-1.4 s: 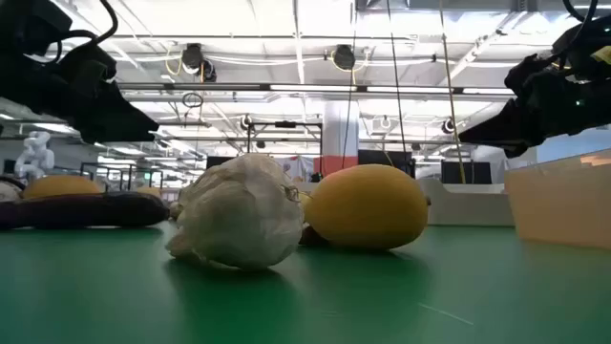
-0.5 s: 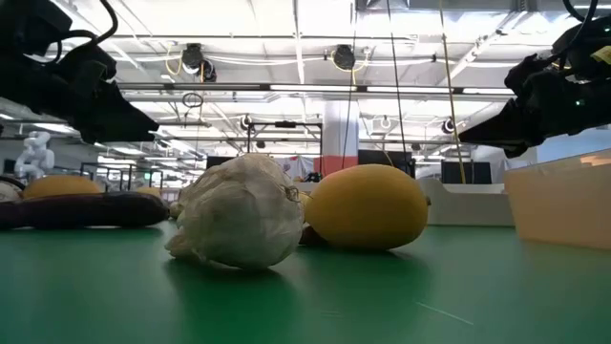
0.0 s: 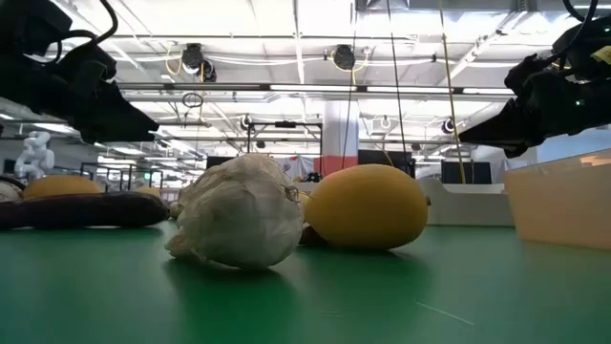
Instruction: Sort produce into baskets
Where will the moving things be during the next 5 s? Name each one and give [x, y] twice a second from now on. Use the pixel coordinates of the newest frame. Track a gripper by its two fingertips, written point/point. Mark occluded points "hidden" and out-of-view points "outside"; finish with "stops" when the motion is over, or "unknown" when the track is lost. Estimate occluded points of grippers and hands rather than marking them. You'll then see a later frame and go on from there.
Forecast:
robot's left gripper: [154, 140]/[157, 131] [154, 140]/[157, 131] [154, 140]/[157, 131] [154, 140]/[157, 131] [155, 139]/[160, 125] [154, 139]/[162, 122] [166, 118]/[168, 100] [160, 120]/[165, 107] [161, 119]/[165, 113] stops
robot's right gripper: [459, 140]/[459, 140] [459, 140]/[459, 140] [459, 140]/[459, 140] [459, 140]/[459, 140] [456, 126]/[456, 126] [453, 98]/[452, 99] [436, 72]/[432, 85] [379, 61]/[374, 76] [314, 124]/[307, 124] [296, 178]/[278, 170] [299, 212]/[282, 198]

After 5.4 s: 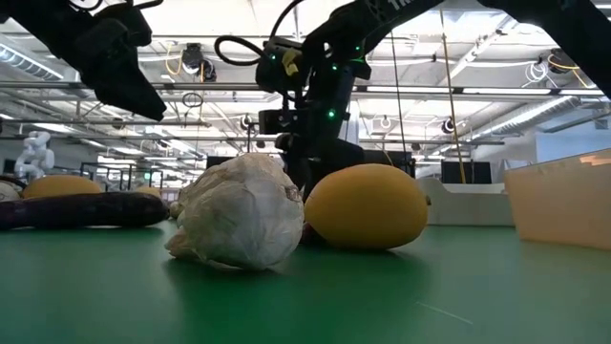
pale yellow lemon: hidden hidden [286, 158] [307, 157] [309, 172] hidden hidden hidden hidden hidden hidden
robot's left gripper: [164, 119]/[167, 111] [164, 120]/[166, 111] [163, 120]/[166, 113] [163, 120]/[166, 113] [163, 120]/[167, 112] [163, 120]/[168, 112] [150, 135]/[163, 132] [157, 134]/[164, 118] [89, 143]/[106, 127] [76, 164]/[88, 157] [78, 171]/[87, 164]
robot's right gripper: [303, 213]/[288, 201] [300, 210]/[291, 203] [291, 149]/[287, 146] [304, 153]/[313, 153] [305, 154]/[319, 155] [311, 143]/[324, 148] [334, 93]/[340, 109] [323, 38]/[321, 72] [326, 6]/[318, 47] outside/[330, 39] outside/[330, 39]

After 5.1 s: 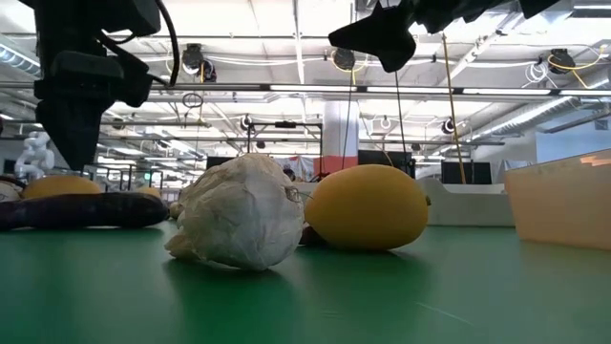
deep yellow lemon: [62, 199] [62, 199] [62, 199] [129, 176] [196, 154] [264, 132] hidden hidden hidden hidden hidden
white garlic bulb: [4, 201] [4, 201] [4, 201] [12, 201] [21, 202] [30, 203] [33, 203] [37, 203] stops
robot's left gripper: [78, 171]/[88, 165] [64, 185]/[72, 185] [59, 195]/[64, 200] [62, 191]/[66, 194] [162, 135]/[170, 132] [257, 134]/[266, 125] [298, 145]/[308, 139] [293, 165]/[307, 160] [246, 140]/[259, 138] [182, 108]/[197, 104] [115, 58]/[111, 10]
robot's right gripper: outside/[330, 39] outside/[331, 42] outside/[331, 42] outside/[331, 42] [352, 2]/[333, 48] [351, 51]/[345, 85] [369, 88]/[372, 105] [375, 96]/[377, 110] [375, 96]/[377, 110] [376, 95]/[377, 110] [367, 82]/[371, 102]

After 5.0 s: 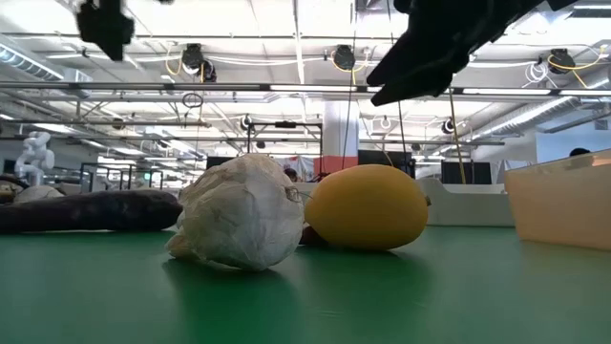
pale yellow lemon: hidden hidden hidden hidden hidden hidden [280, 88] [293, 122] [304, 148] hidden hidden
robot's left gripper: [115, 58]/[111, 10] outside outside outside outside [59, 140]/outside [262, 74]/[246, 85] [297, 124]/[298, 126] [303, 151]/[309, 153] [299, 149]/[310, 153] [262, 130]/[267, 126]
robot's right gripper: [367, 82]/[371, 102] [364, 77]/[369, 99] [359, 69]/[363, 91] [360, 70]/[363, 91] [360, 70]/[363, 90] [360, 70]/[363, 91] [361, 73]/[365, 92] [363, 76]/[364, 92] [370, 86]/[369, 100] stops

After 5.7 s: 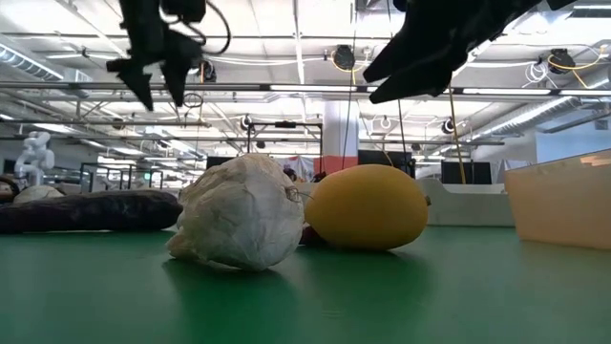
deep yellow lemon: [146, 202] [146, 202] [146, 202] [146, 202] [153, 194] [189, 155] [225, 116] [284, 138] [302, 155] hidden hidden
robot's left gripper: [149, 115]/[178, 112] [124, 156]/[161, 160] [122, 192]/[162, 192] [123, 211]/[162, 211] [128, 211]/[165, 211] [133, 193]/[161, 193] [226, 130]/[248, 116] [286, 145]/[305, 134] [290, 146]/[313, 135] [250, 120]/[269, 110] [245, 51]/[250, 21]
robot's right gripper: [365, 78]/[370, 100] [355, 49]/[358, 82] [357, 48]/[358, 81] [357, 48]/[357, 81] [357, 48]/[357, 81] [357, 48]/[357, 81] [355, 50]/[356, 81] [353, 55]/[355, 84] [354, 60]/[355, 85] [354, 53]/[357, 85] [344, 28]/[344, 72]

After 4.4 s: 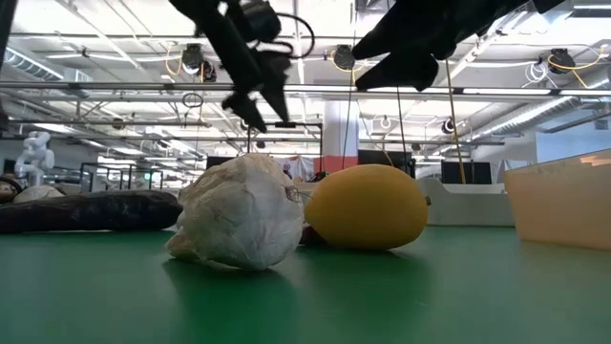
deep yellow lemon: [367, 207] [367, 207] [367, 207] [364, 207] [361, 208] [360, 208] [334, 120] [313, 59] [314, 110] [314, 161] [312, 182]
robot's left gripper: [263, 131]/[284, 120] [244, 61]/[254, 37] [241, 66]/[241, 36] [242, 72]/[241, 41] [245, 77]/[245, 48] [245, 77]/[245, 48] [245, 77]/[244, 48] [245, 78]/[244, 50] [242, 87]/[240, 61] stops
robot's right gripper: [353, 57]/[356, 86] [349, 12]/[347, 60] [324, 107]/[336, 133] [349, 152]/[357, 175] [345, 213]/[357, 212] [340, 240]/[357, 235] [347, 198]/[356, 209] [293, 52]/[305, 65] [289, 107]/[302, 110] [303, 165]/[317, 167] [301, 168]/[318, 172]

